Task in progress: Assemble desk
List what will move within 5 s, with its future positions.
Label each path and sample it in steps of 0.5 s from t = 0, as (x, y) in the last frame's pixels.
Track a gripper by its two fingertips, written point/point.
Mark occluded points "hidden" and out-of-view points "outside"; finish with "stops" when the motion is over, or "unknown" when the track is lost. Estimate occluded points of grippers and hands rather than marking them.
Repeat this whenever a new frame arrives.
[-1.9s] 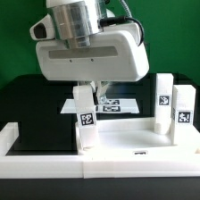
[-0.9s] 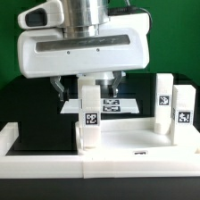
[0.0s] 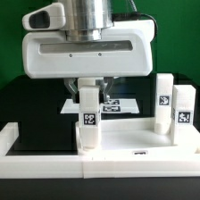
white desk leg with markers: (90, 118) (89, 117) (90, 117) (91, 118) (92, 118) (91, 119) (90, 119) (94, 119) (92, 120) stops
gripper: (81, 103)/(99, 102) (85, 100)/(97, 102) (88, 101)/(89, 103) (83, 106)/(106, 106) (76, 105)/(113, 102) (82, 108)/(109, 106) (89, 106)/(102, 108) (102, 107)/(104, 112) (84, 106)/(107, 112) (74, 105)/(106, 107) (77, 106)/(100, 106)

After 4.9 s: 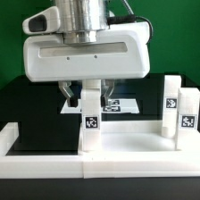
gripper: (73, 106)/(104, 106) (81, 106)/(96, 107) (92, 105)/(95, 108) (93, 105)/(94, 109) (80, 107)/(104, 110) (76, 110)/(114, 108) (84, 109)/(101, 110) (94, 106)/(101, 110) (98, 107)/(96, 111) (96, 107)/(90, 112) (100, 90)/(90, 97)

